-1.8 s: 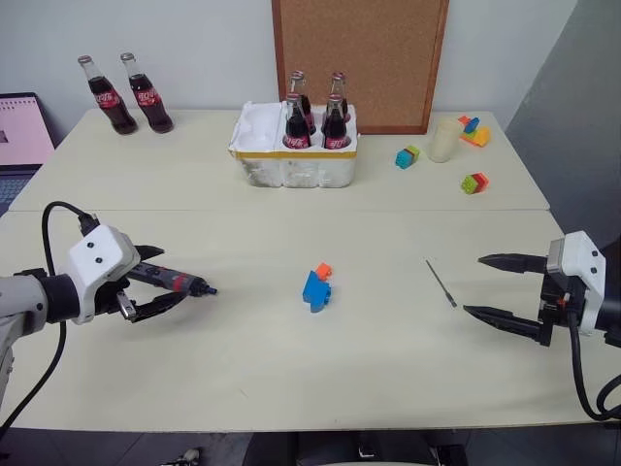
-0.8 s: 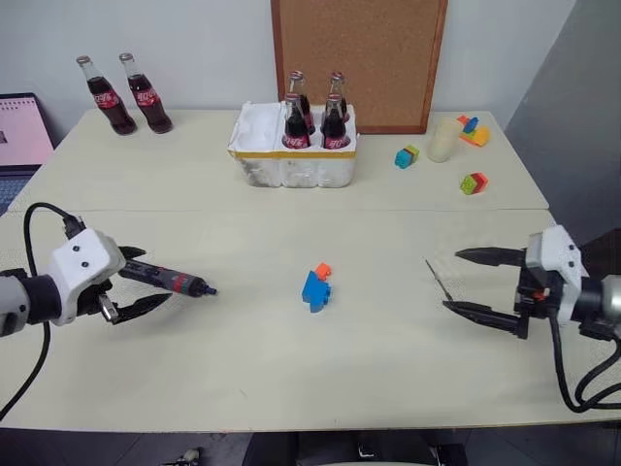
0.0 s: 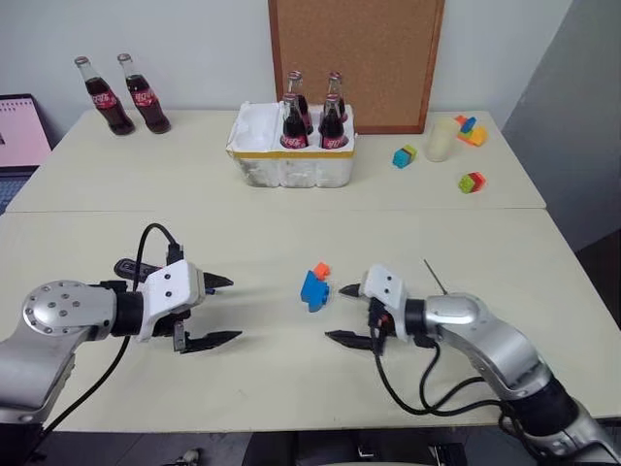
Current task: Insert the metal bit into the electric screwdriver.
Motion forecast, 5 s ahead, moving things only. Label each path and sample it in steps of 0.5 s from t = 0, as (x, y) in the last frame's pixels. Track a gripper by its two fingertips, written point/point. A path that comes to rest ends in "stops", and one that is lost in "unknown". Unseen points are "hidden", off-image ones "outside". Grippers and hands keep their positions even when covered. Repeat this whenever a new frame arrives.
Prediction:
blue toy block: (316, 291) (316, 282) (316, 278) (315, 278) (348, 270) (431, 253) (495, 240) (502, 243) (509, 246) stops
orange toy block: (323, 272) (322, 267) (321, 265) (317, 264) (313, 263) (313, 263) (309, 262) (312, 262) (315, 261) (355, 263) (421, 265)
left gripper: (234, 283)/(243, 332) (239, 285)/(247, 333) (238, 287)/(245, 335) (239, 290)/(244, 337) (258, 282)/(264, 330) (301, 265)/(308, 316) (335, 253)/(341, 307) (295, 253)/(304, 302) (256, 253)/(267, 298) (276, 257)/(286, 304) (325, 260)/(331, 311)
right gripper: (338, 291)/(324, 333) (352, 276)/(332, 300) (347, 272)/(322, 297) (327, 271)/(303, 297) (351, 265)/(329, 284) (432, 247)/(415, 264) (478, 233)/(464, 251) (412, 235)/(396, 261) (347, 237)/(329, 271) (360, 248)/(344, 276) (425, 257)/(410, 276)

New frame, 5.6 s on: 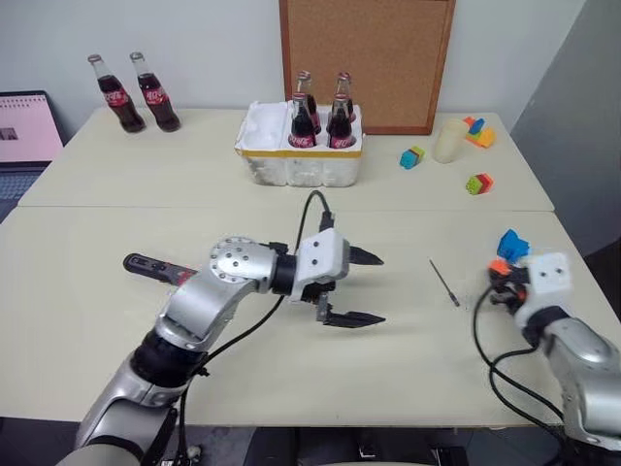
orange toy block: (500, 268) (521, 282) (521, 285) (521, 286) (521, 286) (521, 286) (521, 286) (521, 286) (521, 286) hidden hidden
black electric screwdriver: (168, 276) (168, 276) (168, 276) (168, 276) (168, 276) (168, 276) (169, 283) (221, 264) (284, 234) (311, 229) (313, 228)
left gripper: (384, 263)/(386, 319) (342, 253)/(342, 308) (280, 237)/(278, 289) (226, 249)/(212, 296) (208, 261)/(187, 304) (205, 274)/(191, 308) (205, 283)/(199, 302) (256, 253)/(253, 270) (303, 209)/(305, 227) (324, 199)/(329, 214) (323, 198)/(330, 211)
right gripper: (504, 268)/(490, 275) (489, 266)/(471, 287) (447, 252)/(422, 288) (396, 272)/(379, 321) (366, 299)/(354, 354) (360, 300)/(348, 355) (359, 292)/(347, 349) (380, 280)/(367, 334) (394, 268)/(379, 323) (397, 252)/(380, 306) (397, 244)/(380, 298)

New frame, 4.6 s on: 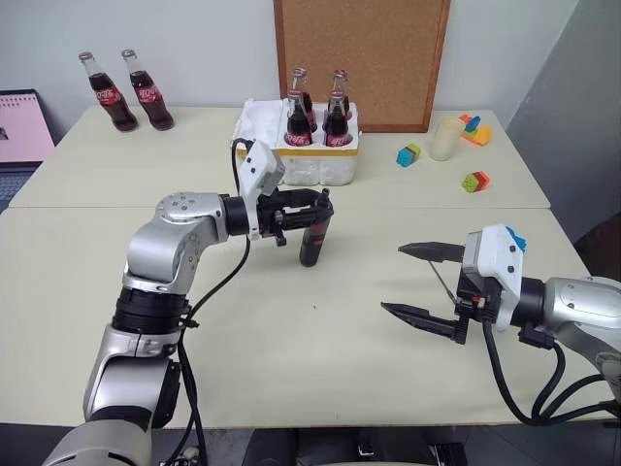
black electric screwdriver: (315, 229) (312, 228) (309, 227) (301, 222) (263, 222) (225, 237) (240, 259) (244, 264) (244, 264) (256, 263) (285, 253)
left gripper: (327, 199)/(333, 213) (321, 198)/(328, 210) (314, 196)/(323, 207) (306, 190)/(315, 202) (279, 199)/(283, 215) (257, 228)/(253, 248) (274, 261)/(268, 279) (276, 269)/(269, 288) (276, 268)/(269, 287) (289, 264)/(283, 281) (315, 244)/(312, 261)
right gripper: (397, 249)/(380, 303) (397, 243)/(380, 297) (395, 237)/(378, 292) (393, 238)/(377, 293) (391, 240)/(376, 295) (389, 243)/(375, 299) (390, 253)/(376, 309) (390, 264)/(378, 320) (388, 266)/(377, 323) (391, 269)/(379, 325) (398, 263)/(386, 319)

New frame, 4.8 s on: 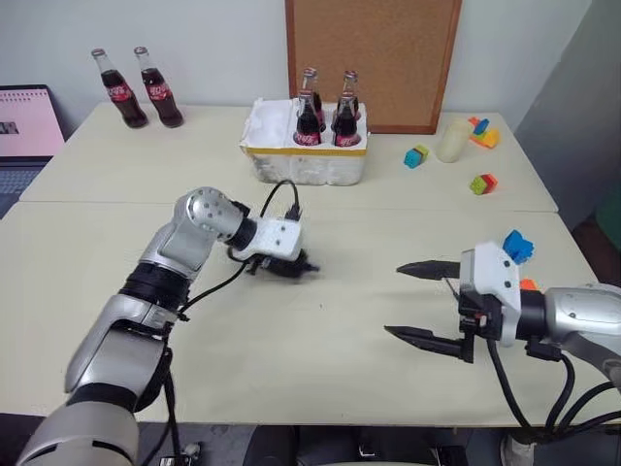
black electric screwdriver: (272, 260) (305, 243) (338, 226) (328, 233) (329, 236) (331, 237) (333, 237) (335, 236) (348, 240) (365, 257) (365, 265)
thin metal bit: (448, 282) (448, 282) (448, 282) (448, 282) (448, 282) (448, 282) (448, 282) (444, 279) (441, 209) (420, 150) (402, 157)
left gripper: (306, 256)/(300, 276) (328, 226)/(330, 239) (350, 195)/(361, 202) (331, 204)/(345, 213) (332, 208)/(346, 219) (335, 209)/(349, 220) (338, 210)/(352, 220) (342, 209)/(355, 220) (354, 208)/(368, 223) (374, 226)/(386, 243) (375, 234)/(386, 253)
right gripper: (396, 270)/(384, 326) (401, 252)/(388, 309) (407, 235)/(391, 292) (407, 237)/(393, 293) (448, 246)/(422, 279) (457, 260)/(433, 286) (454, 272)/(440, 287) (447, 275)/(441, 281) (441, 209)/(437, 214) (419, 154)/(415, 158) (400, 161)/(397, 166)

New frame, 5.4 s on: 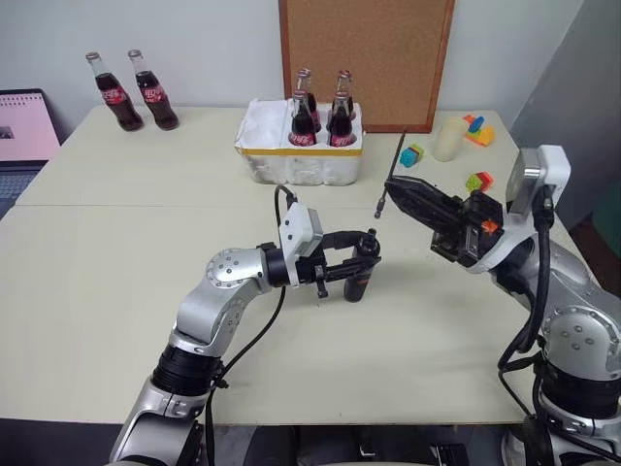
black electric screwdriver: (362, 268) (362, 268) (362, 268) (362, 268) (361, 268) (361, 269) (361, 269) (363, 270) (341, 254) (304, 233) (300, 245)
thin metal bit: (390, 175) (386, 186) (382, 193) (380, 203) (377, 204) (382, 203) (384, 208) (382, 211) (368, 200) (350, 206) (360, 263)
left gripper: (372, 238)/(381, 258) (371, 238)/(381, 257) (371, 238)/(380, 257) (371, 238)/(380, 258) (370, 238)/(380, 258) (371, 238)/(381, 259) (372, 239)/(382, 260) (372, 239)/(383, 261) (354, 225)/(363, 246) (327, 216)/(331, 234) (327, 245)/(323, 262)
right gripper: (387, 179)/(384, 184) (382, 190)/(380, 195) (380, 195)/(377, 201) (378, 202)/(375, 208) (375, 208)/(372, 213) (377, 212)/(374, 218) (379, 217)/(375, 224) (389, 205)/(378, 222) (413, 194)/(391, 234) (423, 215)/(403, 268) (426, 233)/(409, 286)

